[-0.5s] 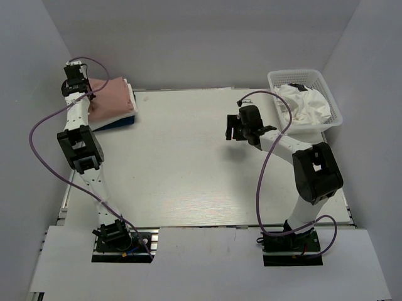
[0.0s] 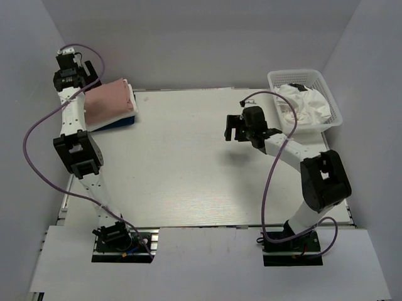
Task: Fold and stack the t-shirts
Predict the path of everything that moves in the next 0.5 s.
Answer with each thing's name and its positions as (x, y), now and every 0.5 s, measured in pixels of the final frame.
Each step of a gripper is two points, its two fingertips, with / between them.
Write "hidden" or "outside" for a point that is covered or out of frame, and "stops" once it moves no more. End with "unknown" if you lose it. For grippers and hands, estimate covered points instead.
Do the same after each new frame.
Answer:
robot's left gripper: (77, 90)/(97, 83) (152, 144)/(167, 137)
robot's right gripper: (226, 134)/(243, 133) (236, 142)/(254, 143)

